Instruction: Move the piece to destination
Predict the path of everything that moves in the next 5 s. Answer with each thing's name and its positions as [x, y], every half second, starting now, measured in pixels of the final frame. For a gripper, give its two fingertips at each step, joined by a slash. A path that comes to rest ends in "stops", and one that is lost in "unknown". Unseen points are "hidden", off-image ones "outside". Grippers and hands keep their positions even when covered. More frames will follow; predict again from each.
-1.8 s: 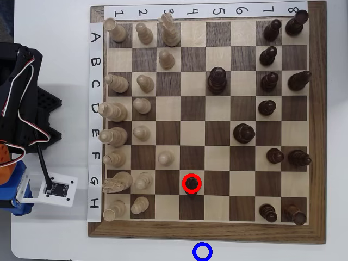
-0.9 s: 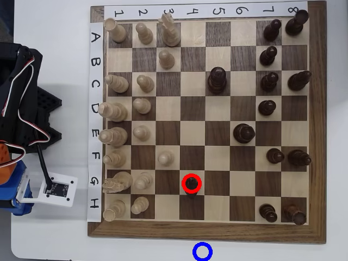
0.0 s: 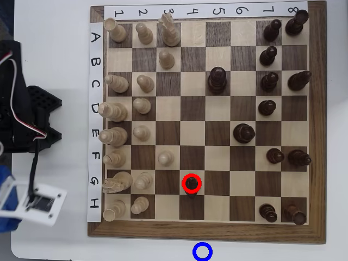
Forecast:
gripper: [18, 225]/[18, 225] outside [88, 254]/[83, 260] [143, 202]/[142, 203] [173, 174]/[166, 186] [192, 178]/[180, 199] [204, 172]/[191, 196] [206, 170]/[194, 194] [208, 181]/[197, 200] [208, 183]/[204, 190] [205, 185]/[201, 192]

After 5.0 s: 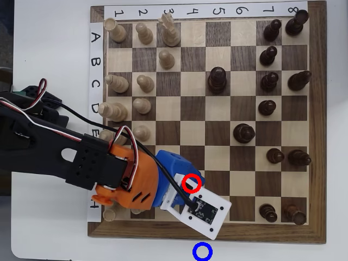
dark chess piece: [193, 187] [195, 188] [209, 207] [218, 237] [215, 252] [208, 255] [205, 253] hidden hidden hidden [206, 254]
gripper: [205, 185]/[201, 192] [205, 186]/[200, 193] [219, 204]/[214, 211] [225, 238]/[220, 246] [219, 257]/outside [217, 257]/outside [212, 254]/[207, 260] [215, 257]/outside [214, 247]/outside [206, 257]/outside outside

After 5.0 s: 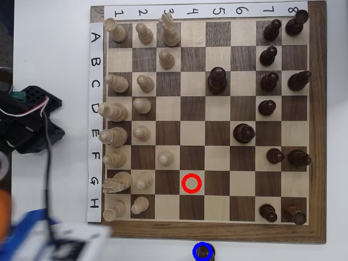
gripper: outside outside [9, 227]/[9, 228] [24, 213]/[24, 213] [27, 210]/[26, 210] stops

